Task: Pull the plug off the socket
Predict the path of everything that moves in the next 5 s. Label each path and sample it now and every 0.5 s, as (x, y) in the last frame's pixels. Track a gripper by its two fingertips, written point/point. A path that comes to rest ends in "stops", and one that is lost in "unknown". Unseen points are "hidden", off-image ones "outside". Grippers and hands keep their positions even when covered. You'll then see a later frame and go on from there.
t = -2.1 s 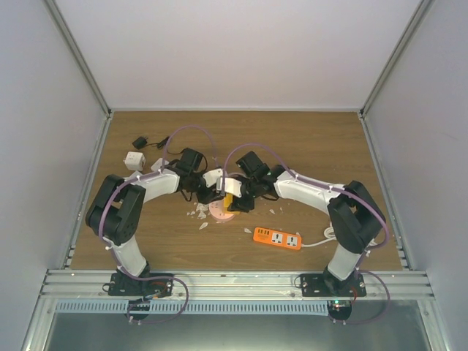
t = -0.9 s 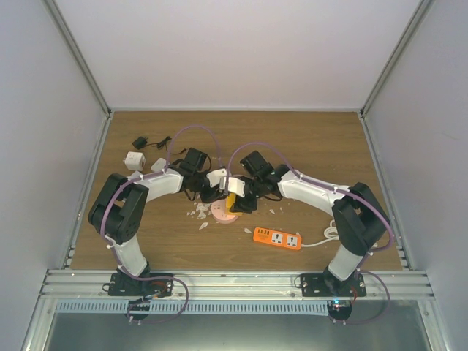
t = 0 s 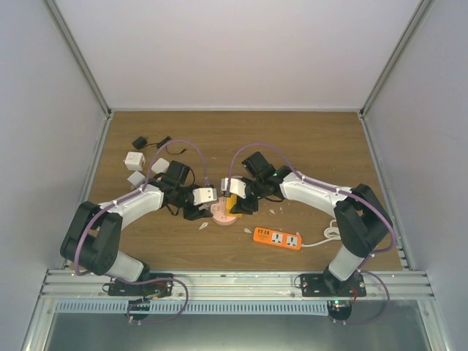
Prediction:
yellow cube plug adapter: (235, 206) (235, 206) (236, 206) (236, 206) (236, 206) (237, 207) (236, 207) (233, 203) (235, 199) (241, 173) (239, 162)
robot's left gripper: (210, 202)/(212, 216) (218, 207)/(218, 219) (219, 207)/(219, 219) (222, 205)/(223, 216) (222, 204)/(223, 216) (223, 205)/(223, 216) (224, 204)/(225, 215) (225, 203)/(225, 215) (217, 198)/(219, 215) (212, 171)/(220, 194) (220, 158)/(230, 182)
robot's right gripper: (231, 212)/(231, 196) (231, 212)/(232, 196) (232, 212)/(233, 197) (232, 213)/(233, 197) (232, 212)/(233, 197) (233, 213)/(233, 197) (233, 214)/(232, 198) (230, 212)/(229, 195) (233, 207)/(234, 190) (237, 174)/(242, 160) (237, 162)/(241, 154)

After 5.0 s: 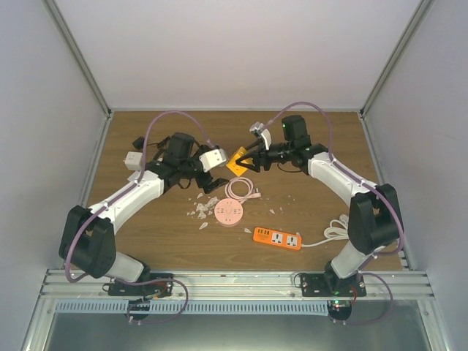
yellow cube plug adapter: (239, 162) (237, 170) (238, 168) (238, 167) (221, 165) (212, 162) (213, 162) (213, 163) (214, 163) (214, 164) (211, 167)
round pink socket with cord: (229, 212) (229, 212) (229, 212) (229, 212) (229, 212) (229, 212) (229, 212) (236, 210) (252, 204) (272, 197) (284, 195)
robot's left gripper: (218, 157)/(228, 181) (229, 160)/(240, 184) (234, 159)/(244, 177) (234, 160)/(242, 175) (213, 156)/(223, 169) (206, 155)/(216, 166) (207, 156)/(217, 167) (207, 156)/(217, 167) (207, 156)/(217, 167) stops
robot's right gripper: (237, 162)/(242, 153) (235, 166)/(239, 162) (235, 165)/(239, 163) (237, 164)/(242, 161) (249, 162)/(257, 153) (243, 183)/(250, 170) (238, 189)/(244, 174) (254, 188)/(262, 173) (281, 193)/(290, 180) (309, 194)/(320, 183) (316, 189)/(329, 176)

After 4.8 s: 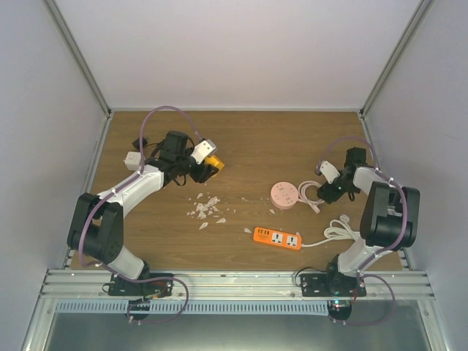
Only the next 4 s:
yellow cube plug adapter: (214, 165) (207, 170) (192, 170) (185, 170) stops
robot's left gripper: (207, 159)/(217, 170) (201, 163)/(211, 175) (182, 165)/(192, 177) (179, 165)/(189, 175) (179, 165)/(190, 176) (174, 158)/(190, 174) (174, 130)/(192, 148) (151, 114)/(173, 126) (133, 132)/(156, 137)
robot's right gripper: (318, 196)/(331, 184) (307, 166)/(320, 153) (275, 162)/(286, 148) (275, 167)/(286, 153) (275, 167)/(286, 153) (275, 167)/(286, 153) (276, 163)/(288, 148) (289, 150)/(306, 131) (316, 151)/(337, 138)

